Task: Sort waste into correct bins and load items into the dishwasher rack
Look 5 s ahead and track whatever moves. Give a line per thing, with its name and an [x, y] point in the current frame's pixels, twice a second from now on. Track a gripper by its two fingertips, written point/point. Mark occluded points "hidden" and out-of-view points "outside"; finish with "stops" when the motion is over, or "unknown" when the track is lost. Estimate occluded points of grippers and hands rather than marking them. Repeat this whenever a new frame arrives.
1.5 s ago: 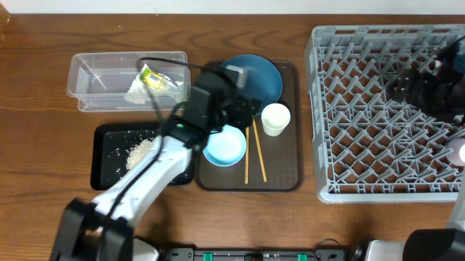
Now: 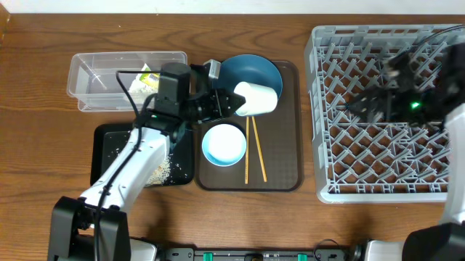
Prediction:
white cup: [256, 99] [266, 106] [277, 113] [277, 112] [276, 112] [305, 115] [404, 109] [440, 139] [429, 149] [427, 150] [426, 151]
robot's left gripper: [246, 100]/[246, 100] [256, 109]/[256, 109] [268, 116]/[268, 115] [269, 116]/[269, 116] [266, 116]/[269, 115] [221, 130]/[229, 129] [196, 121]/[205, 120] [195, 123]/[203, 122] [195, 123]/[203, 122] [190, 126]/[206, 125] [186, 128]/[203, 127]
robot's right gripper: [339, 109]/[364, 108] [293, 129]/[300, 114] [279, 130]/[281, 110] [277, 128]/[278, 112] [277, 126]/[280, 113] [309, 124]/[323, 119] [399, 115]/[423, 122] [433, 138]/[456, 152] [420, 147]/[441, 160] [416, 145]/[439, 161] [414, 143]/[437, 159]

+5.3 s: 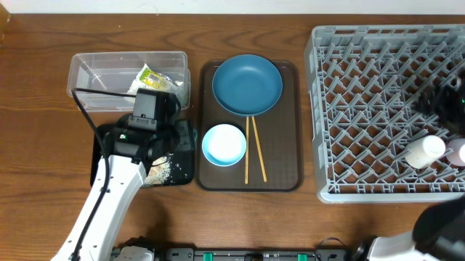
dark blue plate: [247, 85] [247, 85] [247, 85] [248, 85] [256, 83] [360, 51] [449, 31] [461, 45] hidden hidden hidden
robot's left gripper: [178, 135]/[196, 133] [170, 143]/[189, 141] stops
robot's right gripper: [413, 105]/[437, 120] [309, 60]/[335, 56] [270, 78]/[292, 76] [279, 91]/[282, 91] [293, 77]/[293, 77] [428, 16]/[428, 16] outside outside outside outside outside

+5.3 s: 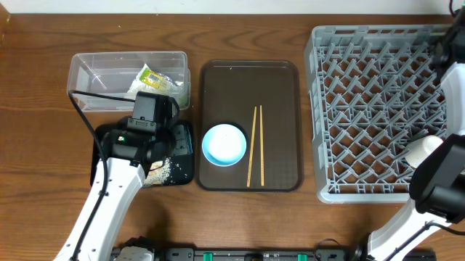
light blue bowl: [224, 145] [224, 145] [224, 145] [224, 145] [224, 145] [228, 145] [269, 104] [356, 47] hidden [430, 67] [425, 68]
robot's left gripper: [170, 141]/[190, 138] [170, 141]/[190, 138] [170, 142]/[190, 140] [166, 151]/[187, 148] stops
robot's right gripper: outside [460, 54]/outside [376, 49]/[404, 46] [280, 88]/[301, 80] [242, 131]/[254, 125] [242, 145]/[244, 144] [278, 102]/[278, 102] [397, 34]/[397, 34] [445, 39]/[445, 39] [438, 54]/[438, 54] [441, 57]/[441, 57]

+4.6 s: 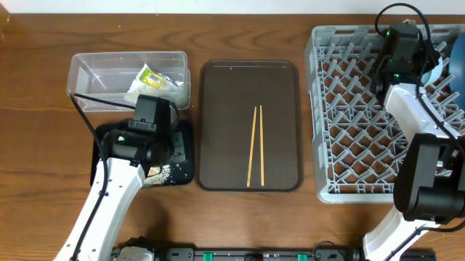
light blue bowl: [430, 67] [424, 68] [418, 69] [412, 70] [408, 69] hidden hidden [397, 75] stops
wooden chopstick: [262, 146] [262, 146] [262, 146] [262, 146] [262, 146] [262, 146] [262, 146] [262, 146] [262, 146] [263, 146] [271, 145]
robot's right gripper: [441, 54]/[441, 54] [438, 58]/[438, 58] [417, 69]/[420, 67] [408, 60]/[412, 58] [392, 64]/[406, 57] [382, 62]/[410, 53] [298, 84]/[320, 71] [254, 127]/[277, 119] [259, 146]/[278, 142] [261, 156]/[278, 154] [272, 157]/[283, 156]

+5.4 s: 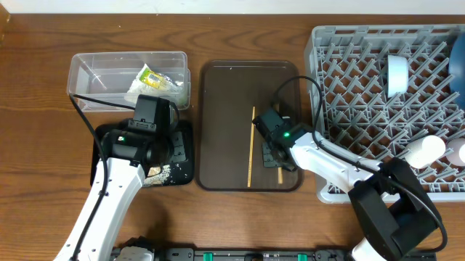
wooden chopstick: [279, 144] [278, 145] [319, 112] hidden hidden hidden hidden hidden hidden hidden hidden
wooden chopstick: [251, 146] [251, 146] [251, 146] [251, 146] [251, 146] [251, 146] [251, 146] [254, 147] [266, 145] [299, 123] [329, 110]
robot's right gripper: [279, 158]/[280, 158] [280, 157]/[280, 157] [321, 121]/[321, 121] [330, 134]/[331, 134] [326, 138]/[336, 138] [302, 102]/[315, 100] [250, 136]/[262, 133] [248, 150]/[259, 149] [265, 151]/[265, 151] [290, 115]/[290, 115] [338, 114]/[339, 114]

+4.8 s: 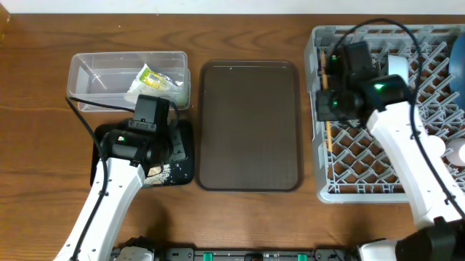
wooden chopstick: [326, 102] [333, 122] [332, 133] stops
robot's left gripper: [164, 151]/[185, 147] [164, 151]/[185, 147] [162, 151]/[187, 146] [161, 135]/[192, 131] [152, 161]/[185, 158] [129, 165]/[170, 164] stops
robot's right gripper: [328, 109]/[329, 109] [332, 127]/[333, 127] [326, 123]/[337, 123] [326, 100]/[360, 102] [334, 117]/[369, 122] [342, 145]/[381, 146] [342, 152]/[381, 153] [342, 152]/[381, 153] [342, 152]/[381, 153] [345, 150]/[388, 148] [340, 145]/[381, 140]

